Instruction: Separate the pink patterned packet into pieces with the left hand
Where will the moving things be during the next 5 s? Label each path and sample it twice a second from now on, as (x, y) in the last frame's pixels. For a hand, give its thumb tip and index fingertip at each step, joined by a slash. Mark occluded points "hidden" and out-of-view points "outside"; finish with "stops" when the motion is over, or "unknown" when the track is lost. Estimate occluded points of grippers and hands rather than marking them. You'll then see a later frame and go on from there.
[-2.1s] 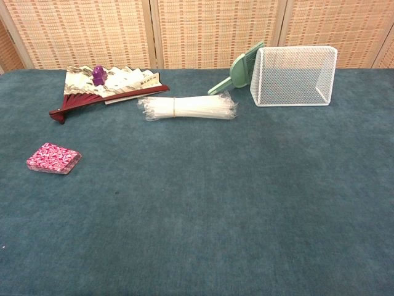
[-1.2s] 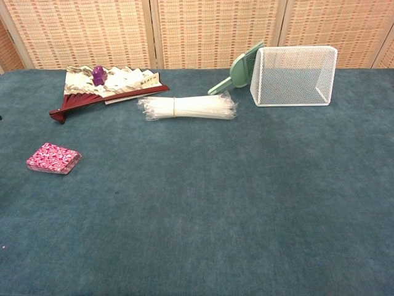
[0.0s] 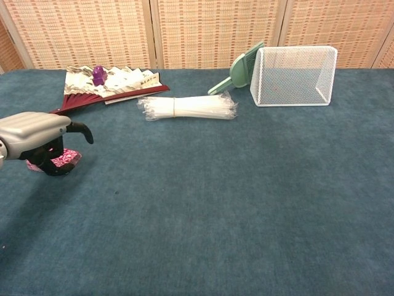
pink patterned card packet: (53, 157) (53, 157) (53, 157) (53, 157) (53, 157) (53, 157) (53, 158) (53, 158) (53, 157) (52, 157) (45, 154)
left robot hand: (73, 166)/(92, 143) (68, 169)/(87, 145) (65, 168)/(83, 145) (58, 169)/(75, 147) (51, 167)/(68, 146) (47, 168)/(64, 147) (46, 170)/(63, 148) (47, 171)/(63, 149) (49, 170)/(69, 141) (50, 169)/(65, 147) (41, 168)/(58, 145)

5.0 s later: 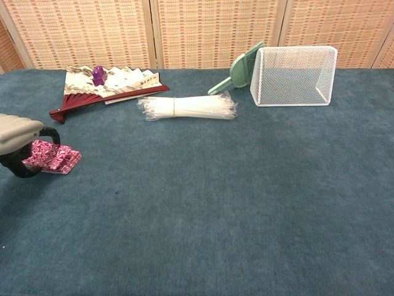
pink patterned card packet: (45, 154) (1, 149) (0, 158) (1, 160) (1, 160) hidden hidden hidden hidden hidden hidden
pink patterned card packet: (54, 158) (54, 158) (54, 158) (54, 158) (54, 158) (54, 159) (55, 160) (55, 159) (55, 160) (44, 159) (18, 161)
left robot hand: (41, 168)/(58, 145) (0, 162)/(6, 139) outside outside (19, 167)/(43, 131) (43, 174)/(68, 140) (44, 173)/(63, 149) (51, 173)/(70, 146) (52, 173)/(69, 151) (41, 172)/(58, 151) (16, 175)/(34, 152)

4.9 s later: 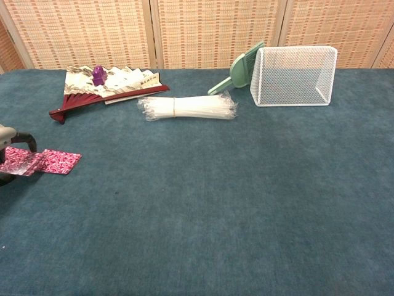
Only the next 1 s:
robot's left hand: (3, 169) outside outside

